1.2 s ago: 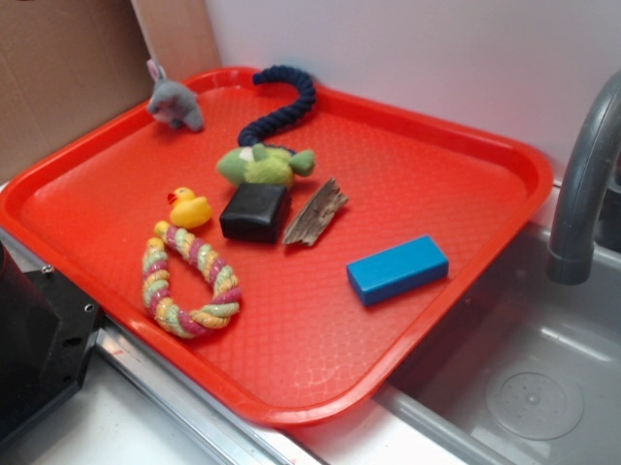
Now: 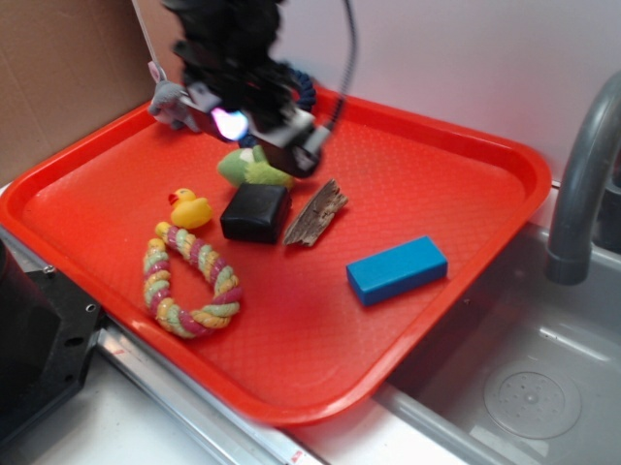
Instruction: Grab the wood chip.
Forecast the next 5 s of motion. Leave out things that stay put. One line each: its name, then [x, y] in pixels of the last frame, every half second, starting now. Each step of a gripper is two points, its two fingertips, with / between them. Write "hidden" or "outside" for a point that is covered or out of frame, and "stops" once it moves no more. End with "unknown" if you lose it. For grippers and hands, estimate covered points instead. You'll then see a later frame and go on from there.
brown wood chip: [315, 214] [315, 214] [312, 216] [305, 218] [298, 218] [293, 219] [290, 221] [290, 221] [289, 221] [287, 220] [262, 205]
green plush toy: [263, 168] [267, 162] [253, 161] [246, 161] [242, 162] [243, 162] [244, 162] [244, 162] [245, 161] [249, 161] [251, 161]
black box: [255, 212] [255, 212] [255, 212] [249, 219] [244, 224] [237, 225] [232, 226] [232, 226] [232, 226] [231, 227] [223, 228]
yellow rubber duck: [190, 209] [190, 209] [190, 209] [190, 209] [190, 209] [190, 209] [189, 209] [189, 209] [189, 210] [188, 210] [176, 212]
robot's right gripper: [245, 144]/[301, 170] [326, 177]/[381, 208] [326, 190]/[378, 222] [305, 187]/[355, 218] [296, 216]/[340, 245] [285, 208]/[307, 225] [174, 77]/[188, 82] [207, 125]/[242, 138] [249, 175]/[302, 195] [271, 212]/[324, 235] [282, 219]/[317, 235]

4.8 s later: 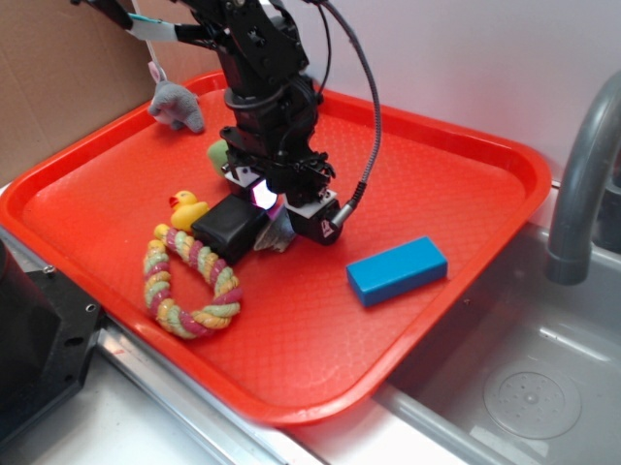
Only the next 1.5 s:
brown wood chip: [282, 219] [231, 183] [180, 147] hidden
black box: [230, 229] [213, 228] [195, 228] [195, 228]
yellow rubber duck: [188, 211] [158, 213] [127, 215] [126, 212]
multicolored rope toy: [189, 284] [182, 285] [176, 287] [176, 287]
robot's right gripper: [276, 217]/[323, 237] [283, 222]/[311, 234] [195, 136]/[214, 146] [32, 31]/[50, 39]

